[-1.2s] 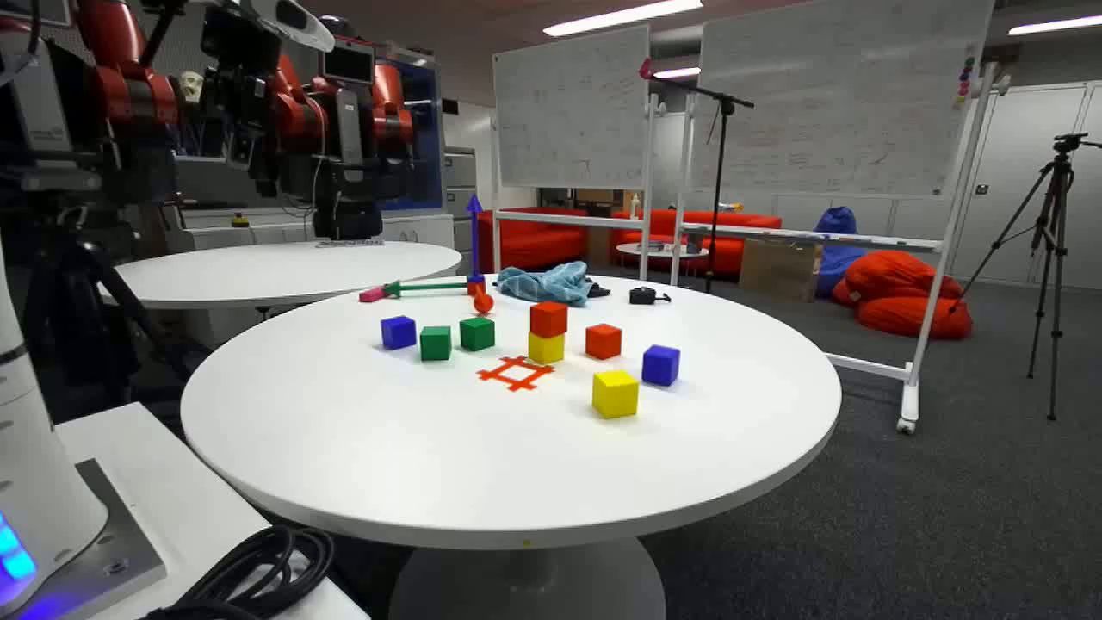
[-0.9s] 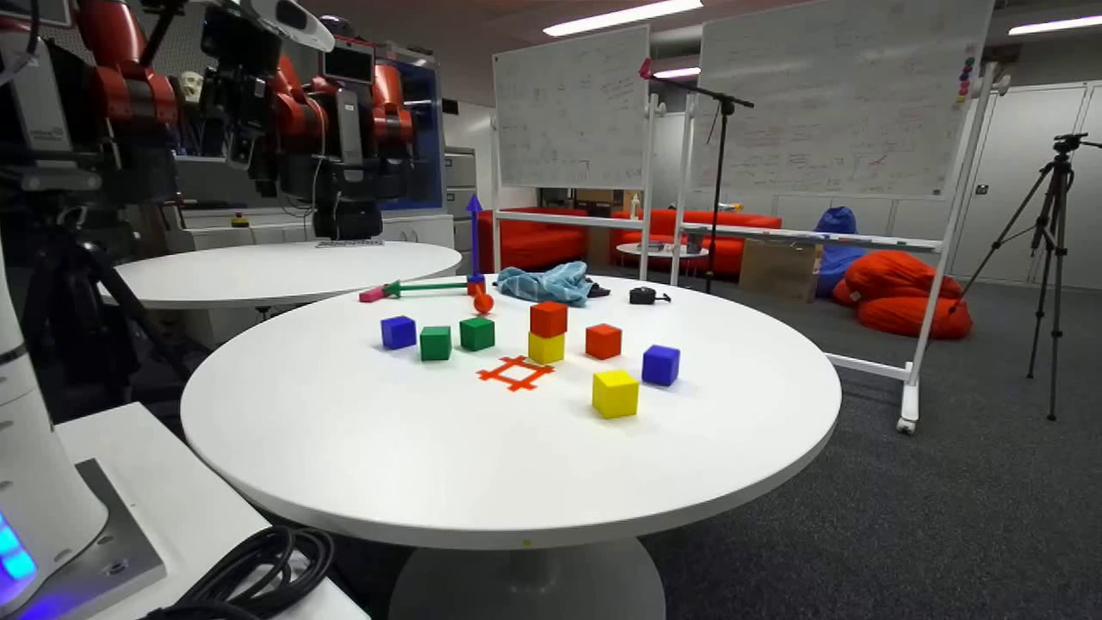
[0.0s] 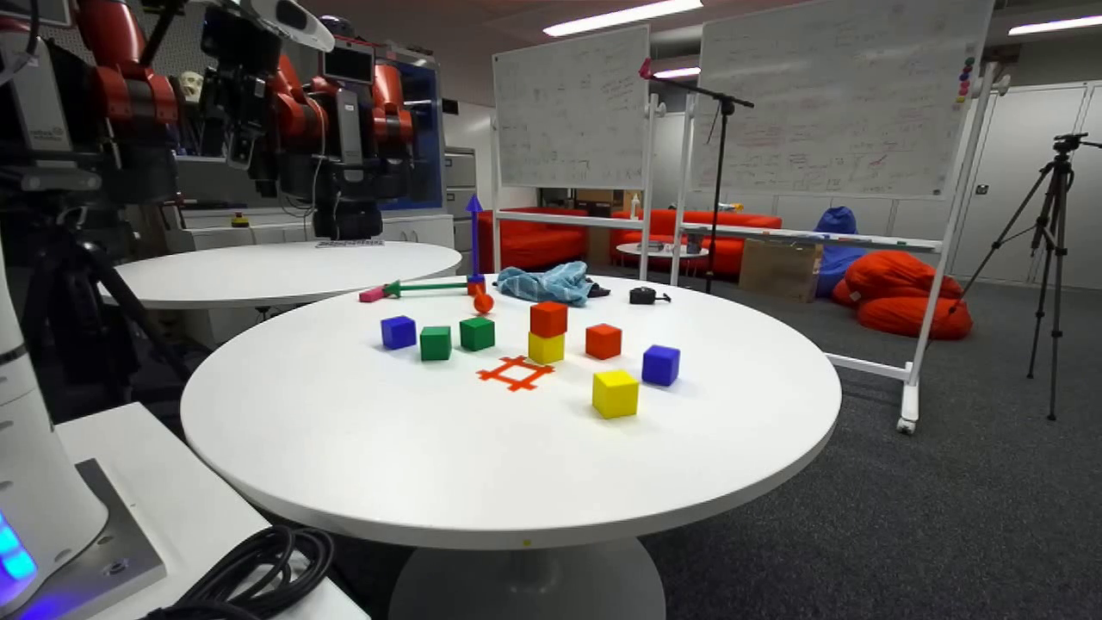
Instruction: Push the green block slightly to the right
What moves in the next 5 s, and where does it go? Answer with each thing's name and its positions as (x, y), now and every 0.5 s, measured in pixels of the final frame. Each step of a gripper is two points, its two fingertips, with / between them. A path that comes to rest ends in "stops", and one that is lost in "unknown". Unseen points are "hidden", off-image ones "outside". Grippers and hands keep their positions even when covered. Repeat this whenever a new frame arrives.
gripper: (240, 167)/(214, 155) (240, 167)/(214, 155) (268, 164)/(240, 153) (332, 152)/(302, 141) (376, 150)/(346, 140) (402, 168)/(374, 157) (427, 208)/(400, 196) (448, 257)/(423, 244) (453, 267)/(433, 255) (450, 269)/(445, 266) (455, 278)/(455, 278)

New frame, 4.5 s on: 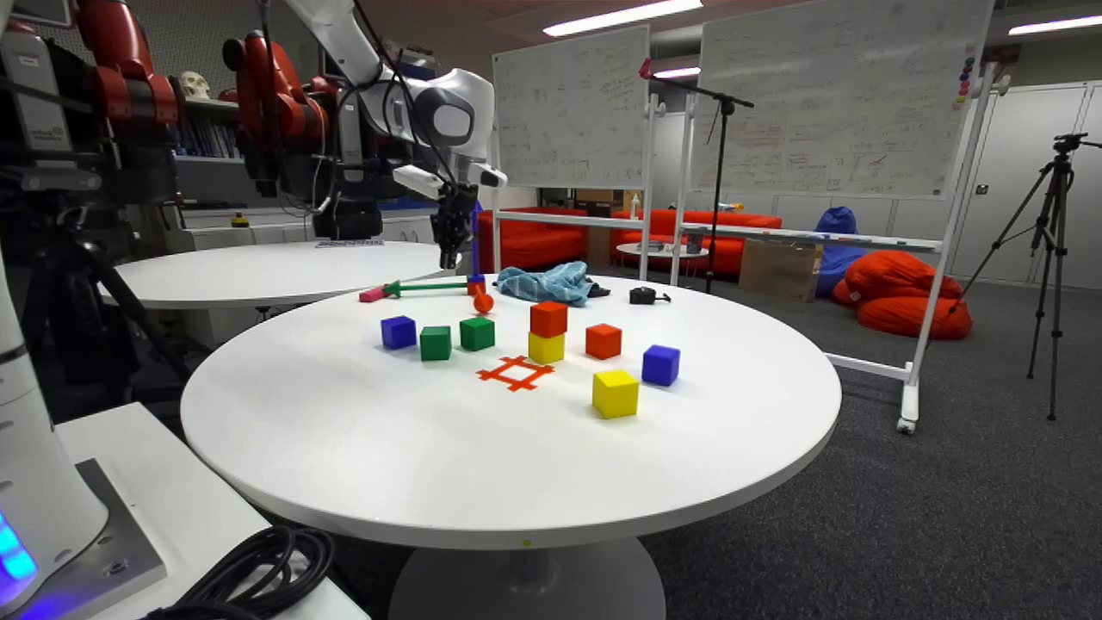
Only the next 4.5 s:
gripper: (450, 269)/(446, 267) (456, 279)/(456, 279) (458, 292)/(458, 292) (460, 309)/(460, 309) (469, 320)/(469, 320) (479, 332)/(479, 332) (479, 338)/(479, 338) (480, 330)/(480, 330) (474, 306)/(473, 305) (473, 283)/(470, 281)

